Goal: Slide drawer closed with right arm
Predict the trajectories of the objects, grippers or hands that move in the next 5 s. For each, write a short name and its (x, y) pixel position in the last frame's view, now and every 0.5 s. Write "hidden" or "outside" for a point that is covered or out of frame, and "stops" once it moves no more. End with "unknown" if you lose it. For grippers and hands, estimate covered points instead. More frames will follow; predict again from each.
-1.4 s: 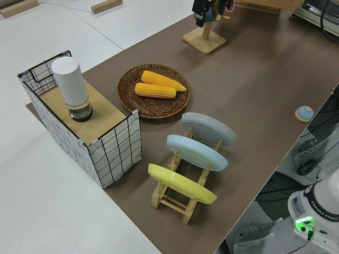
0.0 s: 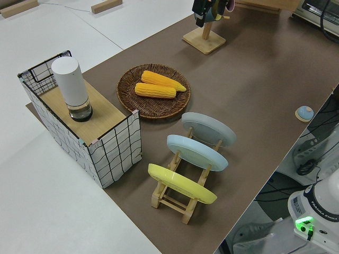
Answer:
wooden drawer: (269, 3) (269, 3) (269, 3) (269, 3) (269, 3) (269, 3) (270, 3) (274, 2) (278, 1) hidden hidden

